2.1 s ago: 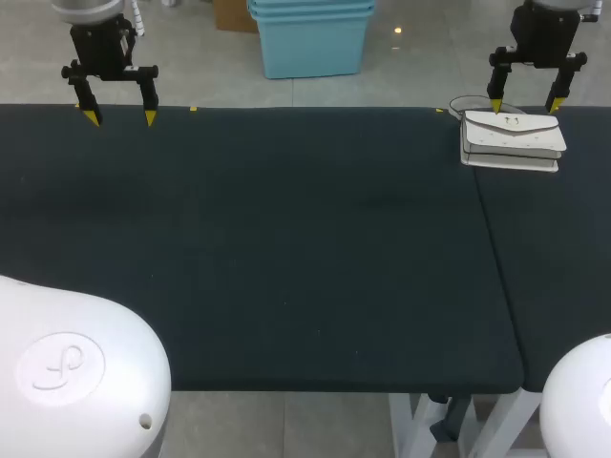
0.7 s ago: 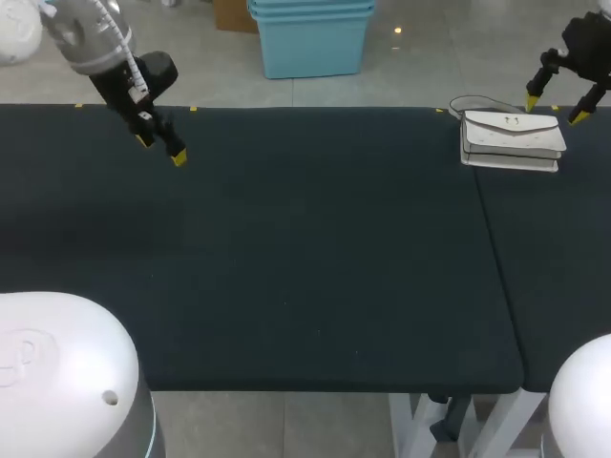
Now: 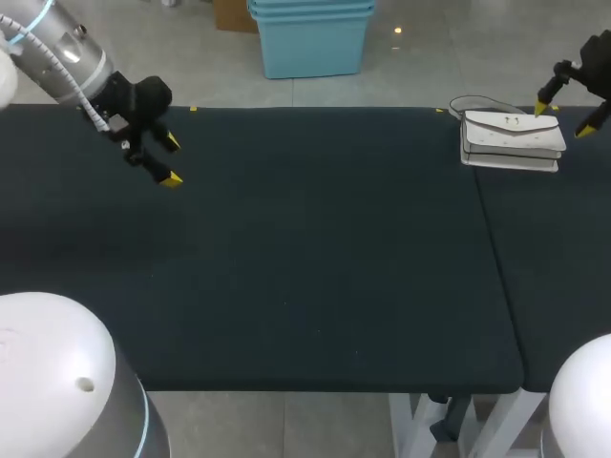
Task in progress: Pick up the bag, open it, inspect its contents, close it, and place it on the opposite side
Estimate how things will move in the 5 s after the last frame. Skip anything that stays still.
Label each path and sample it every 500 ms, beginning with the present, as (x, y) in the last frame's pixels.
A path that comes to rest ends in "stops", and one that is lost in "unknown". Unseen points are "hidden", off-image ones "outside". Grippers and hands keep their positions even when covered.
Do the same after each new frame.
white handbag: (512, 139) (512, 139) (512, 139) (503, 138) (486, 136) (458, 146) (430, 163) (405, 180) (371, 199) (331, 203) (312, 207)
robot's left gripper: (172, 161) (186, 167) (196, 175) stops
robot's right gripper: (561, 122) (566, 131) (564, 135) (551, 138) (540, 139) (511, 141) (477, 167) (471, 174) (423, 191) (383, 201) (363, 207)

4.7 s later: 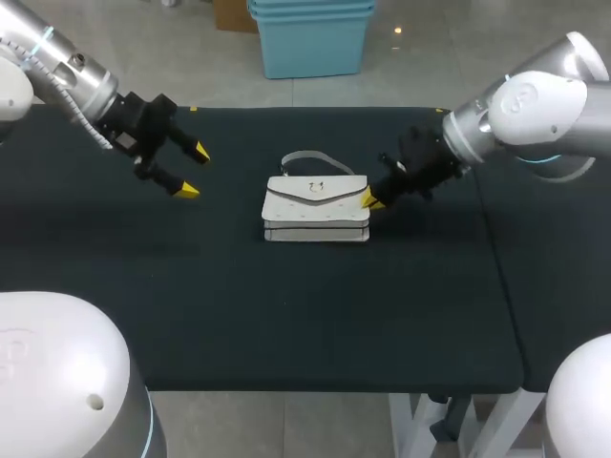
robot's left gripper: (196, 173) (196, 173) (196, 173) (201, 170) (213, 149) (232, 155) (235, 160) (251, 164) (257, 170) (264, 170) (270, 171)
robot's right gripper: (370, 204) (365, 208) (383, 184) (369, 173) (368, 178) (342, 195) (337, 213) (338, 220) (330, 221) (344, 217) (344, 221)

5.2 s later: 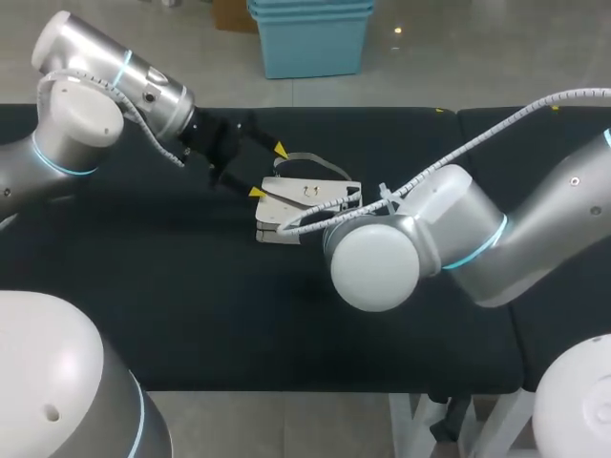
robot's left gripper: (272, 173) (284, 187) (287, 191) (289, 194) (293, 190) (289, 168) (288, 165) (287, 178) (293, 179) (296, 176) (296, 167)

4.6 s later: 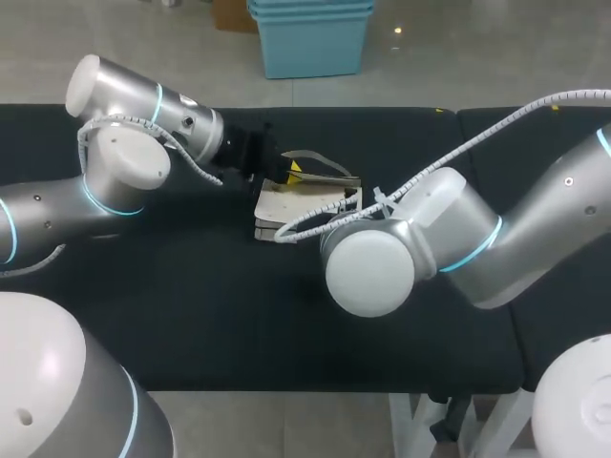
white handbag: (308, 204) (306, 195) (304, 186) (302, 183) (300, 184) (299, 185) (297, 188) (295, 190) stops
robot's left gripper: (296, 175) (295, 165) (293, 146) (286, 123) (281, 125) (280, 130) (277, 134) (275, 136) stops
robot's right gripper: (343, 223) (341, 215) (339, 208) (333, 190) (328, 175) (325, 164) (320, 167) (324, 168) (323, 180) (325, 179) (328, 174)

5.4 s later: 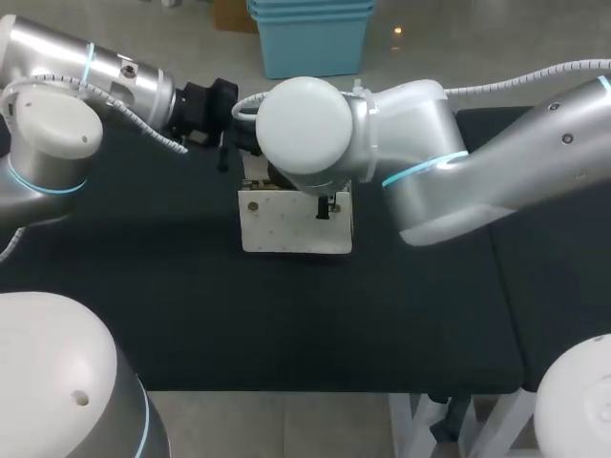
white handbag: (295, 197) (297, 197) (293, 198) (289, 199) (287, 200) stops
robot's right gripper: (329, 177) (329, 181) (331, 190) (325, 185) (318, 189) (317, 195) (314, 192) (308, 193) (306, 201) (306, 195) (311, 201)

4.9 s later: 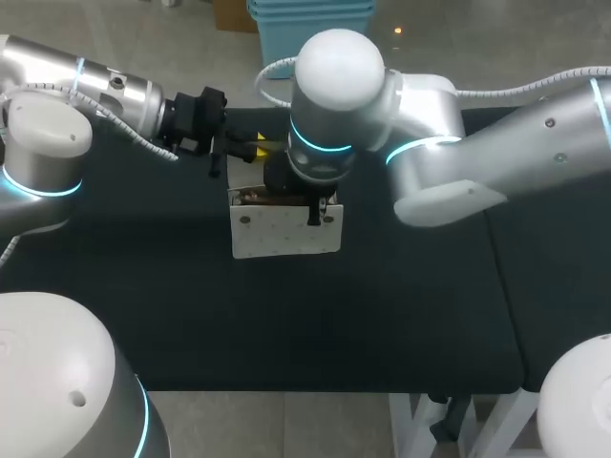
robot's left gripper: (267, 149) (267, 150) (267, 150) (267, 150) (267, 150) (270, 149) (276, 145) (273, 132) (275, 145) (276, 155) (277, 168)
robot's right gripper: (311, 199) (310, 204) (310, 205) (310, 205) (310, 203) (300, 183) (298, 164) (319, 165) (325, 191) (324, 224) (315, 237)

